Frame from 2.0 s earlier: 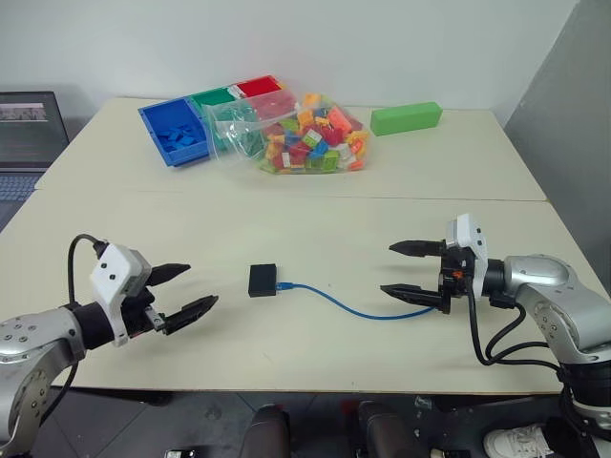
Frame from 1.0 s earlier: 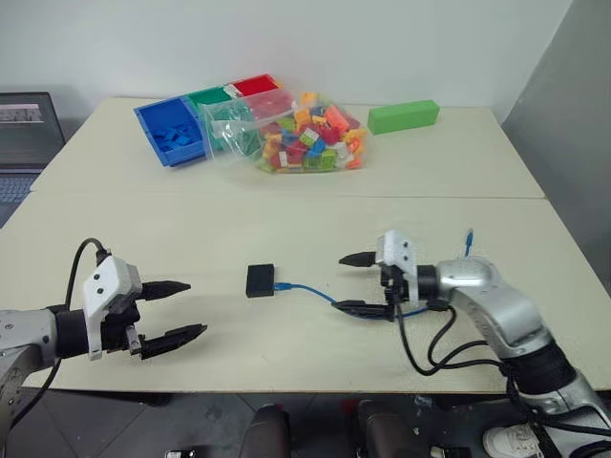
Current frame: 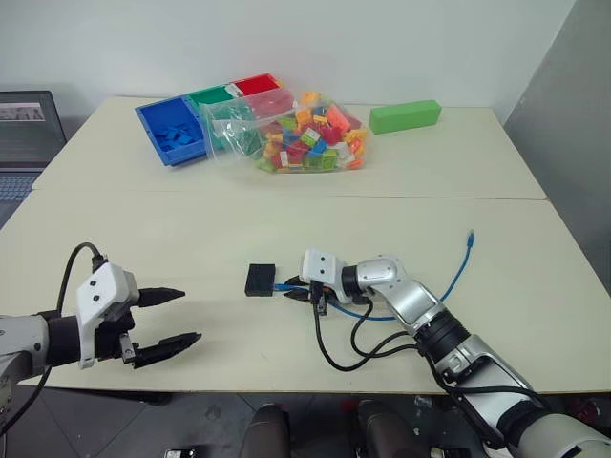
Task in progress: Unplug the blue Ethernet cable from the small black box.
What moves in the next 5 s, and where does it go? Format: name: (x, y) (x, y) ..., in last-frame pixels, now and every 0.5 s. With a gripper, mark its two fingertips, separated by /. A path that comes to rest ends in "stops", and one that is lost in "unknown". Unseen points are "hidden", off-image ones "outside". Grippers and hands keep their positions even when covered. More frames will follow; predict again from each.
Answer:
small black box: (260, 280) (266, 261) (270, 248) (271, 249) (271, 249) (273, 255) (282, 264) (285, 263) stops
blue Ethernet cable: (390, 318) (394, 300) (398, 285) (399, 286) (399, 286) (400, 293) (402, 304) stops
left gripper: (185, 294)/(201, 335) (213, 271)/(228, 297) (242, 253)/(255, 268) (255, 252)/(267, 264) (269, 251)/(279, 259) (275, 256)/(284, 264) (284, 265)/(291, 273) (288, 264)/(295, 272) stops
right gripper: (284, 283)/(284, 295) (294, 262)/(294, 272) (302, 246)/(304, 255) (302, 247)/(304, 255) (302, 247)/(304, 256) (311, 253)/(313, 279) (312, 256)/(307, 281) (308, 263)/(302, 281) (305, 263)/(300, 279) (306, 262)/(302, 274) (306, 265)/(304, 272)

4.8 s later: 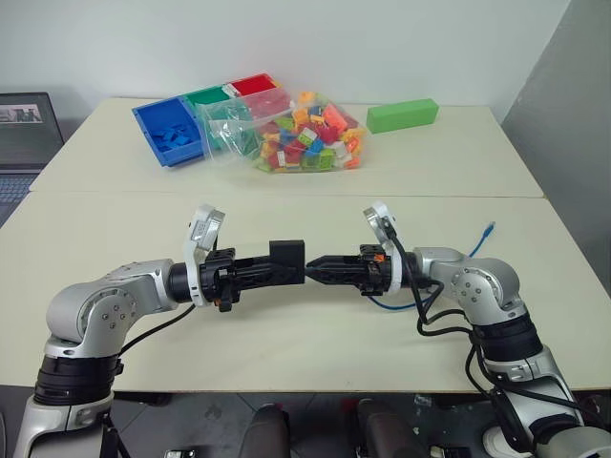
small black box: (287, 262) (288, 263) (293, 268) (290, 271) (288, 270) (287, 269) (286, 269) (286, 269) (285, 271) (281, 272) (259, 248)
blue Ethernet cable: (404, 307) (405, 308) (407, 313) (407, 315) (405, 314) (403, 313) (403, 313) (404, 309) (406, 306) (416, 321) (432, 314)
left gripper: (290, 263)/(297, 272) (291, 264)/(298, 273) (296, 269)/(303, 278) (294, 272)/(301, 281) (292, 271)/(299, 279) (291, 269)/(297, 278) (290, 269)/(297, 278) (290, 270)/(296, 279) (289, 272)/(296, 281) (285, 272)/(291, 280) (261, 247)/(270, 255)
right gripper: (306, 264)/(304, 272) (306, 267)/(305, 272) (312, 271)/(310, 277) (324, 269)/(323, 276) (319, 268)/(317, 279) (314, 270)/(310, 282) (309, 271)/(305, 283) (310, 273)/(305, 282) (311, 276)/(306, 285) (330, 276)/(326, 284) (349, 248)/(340, 262)

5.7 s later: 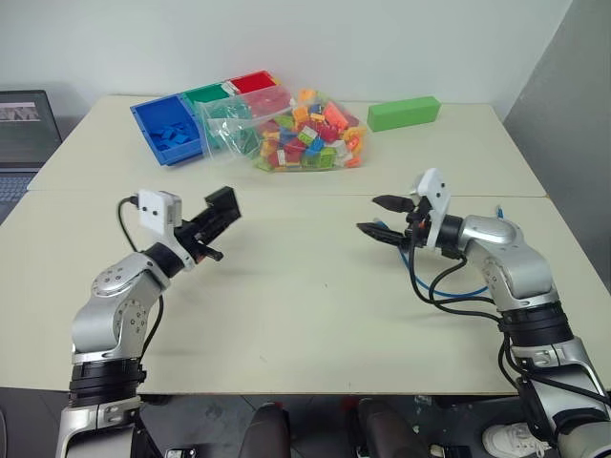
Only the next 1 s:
small black box: (223, 207) (194, 228) (187, 237)
left gripper: (221, 203)/(234, 213) (193, 220)/(208, 224) (178, 232)/(211, 236)
right gripper: (372, 199)/(356, 224) (330, 226)/(318, 256) (325, 233)/(314, 265)

